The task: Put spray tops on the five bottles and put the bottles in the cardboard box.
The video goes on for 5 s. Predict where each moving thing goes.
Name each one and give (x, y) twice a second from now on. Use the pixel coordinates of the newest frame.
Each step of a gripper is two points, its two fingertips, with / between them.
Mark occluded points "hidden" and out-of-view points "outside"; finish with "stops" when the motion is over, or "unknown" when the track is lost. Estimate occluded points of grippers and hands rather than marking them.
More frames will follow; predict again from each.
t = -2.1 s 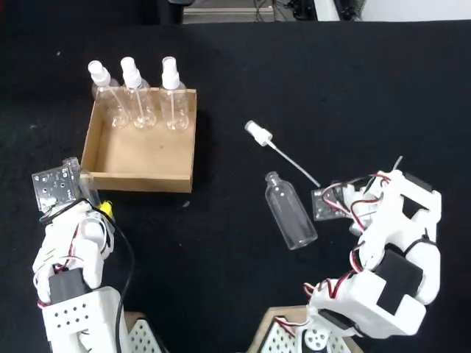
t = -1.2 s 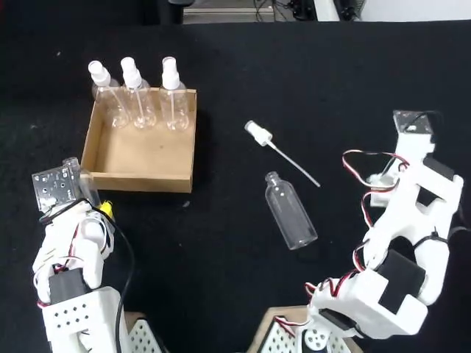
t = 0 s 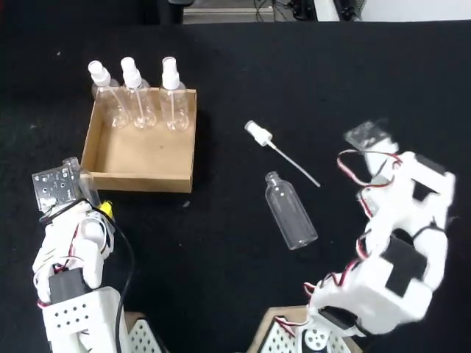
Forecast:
clear plastic bottle: (83, 191) (113, 168) (119, 156) (155, 162) (191, 168) (205, 170) stops
white spray top with tube: hidden hidden (253, 85) (254, 71) (254, 57) (258, 50) (239, 69) (230, 70) (240, 69) (228, 80) (205, 91)
left gripper: (68, 204)/(107, 201) (96, 175)/(136, 176) (101, 165)/(142, 164) (139, 165)/(179, 170) (176, 165)/(216, 175) (191, 165)/(230, 177) stops
right gripper: (383, 192)/(397, 188) (365, 113)/(384, 109) (238, 59)/(266, 54) (242, 42)/(275, 39) (246, 25)/(284, 24) (252, 15)/(293, 18) (224, 41)/(263, 37) (216, 42)/(255, 36) (225, 41)/(269, 37) (211, 56)/(252, 46) (184, 68)/(216, 57)

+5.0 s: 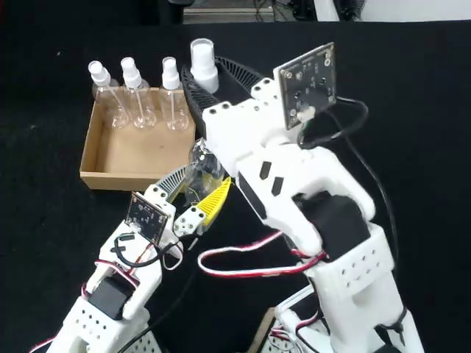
clear plastic bottle: (204, 170) (204, 171) (205, 170) (137, 166) (68, 162) (27, 160) hidden hidden hidden hidden hidden
white spray top with tube: (205, 91) (210, 141) (210, 141) (133, 139) (57, 137) (11, 136) hidden hidden hidden hidden hidden
left gripper: (191, 165)/(230, 177) (189, 165)/(227, 185) (191, 165)/(230, 177) (122, 166)/(161, 168) (52, 167)/(92, 159) (10, 168)/(50, 153) outside outside outside outside outside
right gripper: (184, 68)/(216, 57) (180, 83)/(219, 64) (223, 65)/(271, 49) (236, 53)/(284, 38) (250, 40)/(297, 27) (257, 34)/(304, 21) stops

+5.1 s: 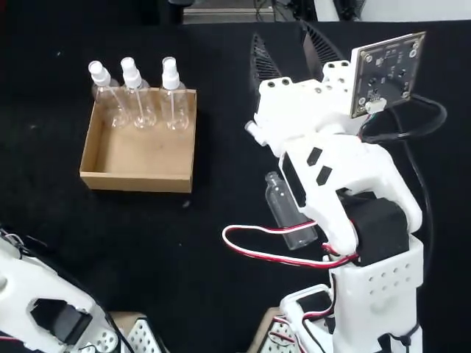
left gripper: outside (0, 224)/(0, 197) outside outside outside (0, 232)/(0, 204) outside outside (0, 222)/(23, 199) (0, 222)/(16, 199) (0, 222)/(7, 199)

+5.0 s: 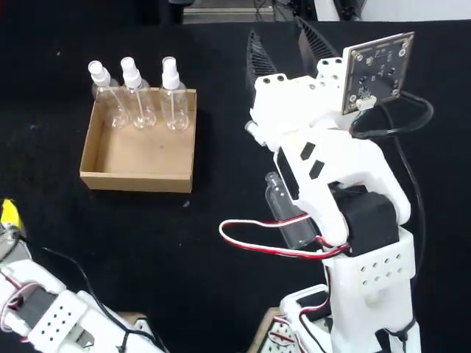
clear plastic bottle: hidden hidden hidden hidden hidden hidden hidden hidden (44, 141) (94, 128) (101, 137)
white spray top with tube: hidden hidden hidden hidden hidden hidden hidden hidden (28, 125) (83, 111) (93, 119)
left gripper: (0, 222)/(7, 199) outside outside outside outside outside outside outside (19, 123)/(59, 112) (71, 109)/(110, 104) (80, 118)/(117, 113)
right gripper: (252, 29)/(297, 17) (252, 29)/(297, 17) (252, 29)/(297, 17) (252, 29)/(297, 17) (252, 29)/(297, 17) (252, 29)/(297, 17) (258, 28)/(303, 17) (272, 26)/(317, 16) (285, 23)/(330, 15) (294, 21)/(341, 14) (294, 21)/(341, 14)

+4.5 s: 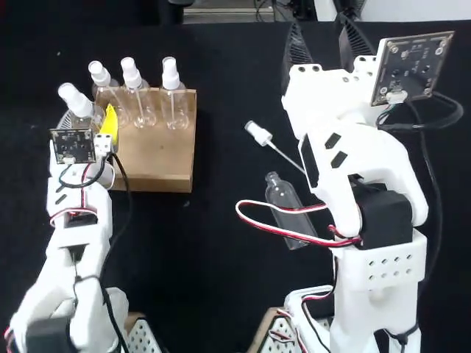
clear plastic bottle: (93, 127) (101, 136) (106, 138) stops
white spray top with tube: (82, 110) (92, 119) (98, 121) stops
left gripper: (71, 109)/(110, 104) (80, 118)/(117, 113) (86, 121)/(123, 115) (89, 119)/(127, 114) (88, 119)/(129, 115) (83, 121)/(132, 119) (82, 138)/(132, 136) (72, 160)/(123, 157) (54, 180)/(105, 173) (53, 202)/(107, 199) (72, 207)/(129, 216)
right gripper: (294, 21)/(341, 14) (294, 21)/(341, 14) (294, 21)/(341, 14) (294, 21)/(341, 14) (294, 21)/(341, 14) (294, 21)/(341, 14) (292, 22)/(338, 14) (289, 22)/(335, 15) (289, 22)/(334, 15) (289, 22)/(334, 15) (279, 142)/(318, 135)

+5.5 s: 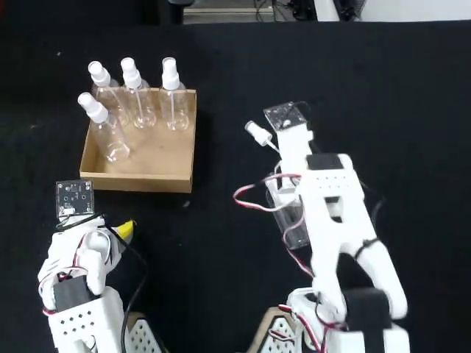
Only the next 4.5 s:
clear plastic bottle: (290, 211) (290, 224) (283, 230) (272, 230) (265, 228) (265, 225) (234, 228) (193, 231) (172, 232) (169, 232)
left gripper: (77, 210)/(132, 221) (77, 210)/(133, 221) (77, 210)/(133, 221) (77, 210)/(133, 221) (77, 210)/(133, 221) (77, 210)/(133, 221) (77, 210)/(133, 221) (81, 210)/(138, 224) (103, 202)/(156, 222) (126, 202)/(177, 221)
right gripper: (275, 200)/(309, 189) (270, 213)/(304, 201) (262, 217)/(296, 205) (253, 215)/(286, 204) (254, 214)/(286, 202) (270, 213)/(301, 200) (242, 233)/(267, 211) (252, 227)/(281, 207) (293, 212)/(328, 204) (305, 212)/(341, 208)

